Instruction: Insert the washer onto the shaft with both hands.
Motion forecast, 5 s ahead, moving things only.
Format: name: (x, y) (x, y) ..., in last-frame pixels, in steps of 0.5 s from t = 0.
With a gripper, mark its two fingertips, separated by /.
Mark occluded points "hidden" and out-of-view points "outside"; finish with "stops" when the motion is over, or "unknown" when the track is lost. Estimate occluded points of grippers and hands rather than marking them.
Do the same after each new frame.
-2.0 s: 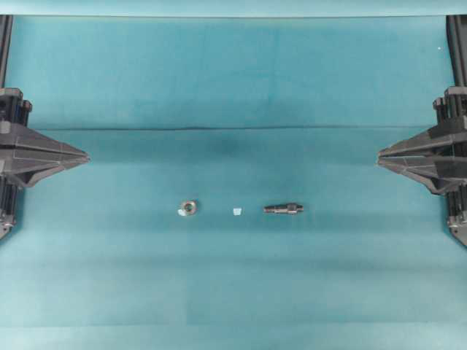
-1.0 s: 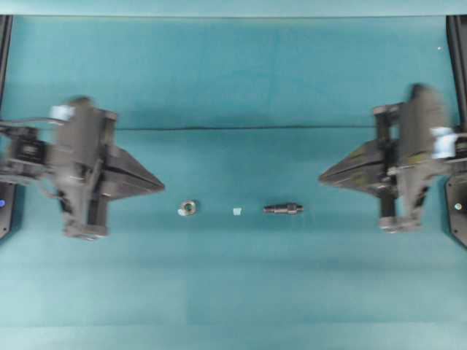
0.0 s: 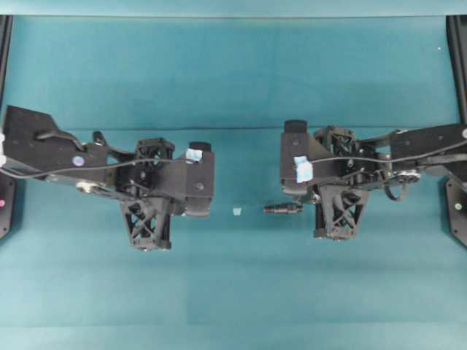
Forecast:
robot's left gripper: (190, 206)/(190, 207) (192, 200)/(192, 204) (195, 182)/(194, 224) (194, 188)/(193, 228) (195, 187)/(195, 225) (191, 187)/(191, 226) (192, 187)/(192, 226) (192, 187)/(192, 226) (196, 187)/(196, 226) (196, 188)/(196, 225) (196, 202)/(195, 219)
robot's right gripper: (296, 196)/(296, 196) (291, 206)/(291, 191) (290, 220)/(289, 171) (290, 222)/(288, 174) (293, 224)/(291, 177) (294, 229)/(292, 182) (291, 230)/(288, 184) (291, 230)/(288, 184) (291, 230)/(288, 184) (291, 230)/(288, 184) (290, 213)/(290, 203)

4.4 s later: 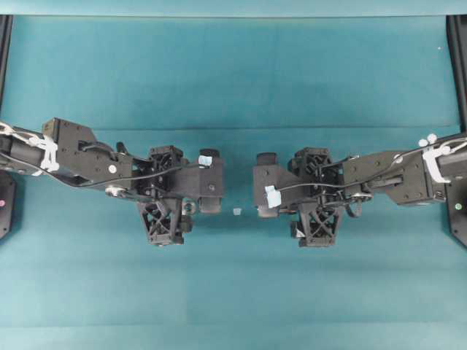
silver metal washer: (188, 208) (188, 208) (188, 208) (188, 208) (188, 208) (188, 208) (183, 208) (190, 207) (202, 204) (212, 204) (223, 212)
dark metal shaft: (283, 209) (283, 209) (283, 209) (283, 209) (283, 209) (283, 209) (288, 205) (288, 205) (285, 207) (285, 217) (284, 223)
robot's left gripper: (196, 187)/(196, 225) (196, 201)/(195, 217) (196, 204)/(195, 221) (196, 204)/(195, 221) (196, 204)/(195, 221) (196, 205)/(195, 222) (196, 204)/(195, 221) (202, 199)/(202, 217) (210, 198)/(209, 216) (213, 193)/(213, 212) (220, 198)/(220, 217)
robot's right gripper: (291, 230)/(288, 184) (290, 217)/(289, 198) (290, 211)/(290, 206) (292, 210)/(291, 205) (293, 208)/(292, 203) (293, 205)/(293, 200) (295, 202)/(294, 198) (293, 200)/(293, 196) (289, 204)/(289, 199) (294, 222)/(294, 217) (294, 229)/(294, 225)

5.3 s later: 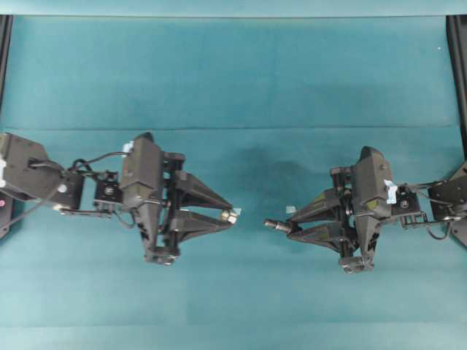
silver metal washer: (229, 217) (238, 219) (247, 221) (256, 223) (260, 225) (264, 227) (267, 227) stops
dark metal shaft: (284, 227) (279, 227) (274, 227) (271, 227) (270, 228) (269, 228) stops
robot's left gripper: (231, 206)/(230, 225) (245, 209)/(245, 227) (247, 209)/(247, 228) (254, 212)/(255, 231) (261, 216)/(261, 235) (265, 217)/(265, 236) (266, 217)/(266, 236) (269, 217)/(269, 236) (269, 218)/(269, 236) (268, 207)/(270, 248) (261, 207)/(262, 248)
robot's right gripper: (292, 230)/(291, 226) (283, 231)/(283, 227) (280, 231)/(280, 227) (279, 231)/(279, 227) (278, 231)/(278, 227) (278, 233)/(278, 228) (276, 231)/(276, 226) stops

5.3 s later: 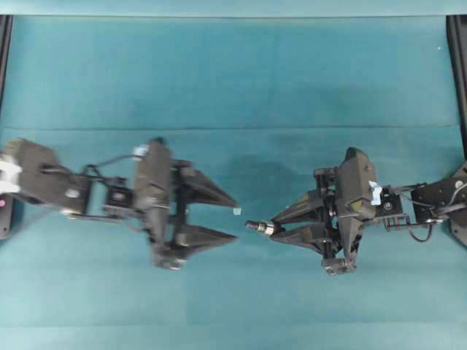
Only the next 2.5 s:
robot's left gripper: (237, 202)/(237, 243) (190, 197)/(189, 238) (179, 195)/(177, 237) stops

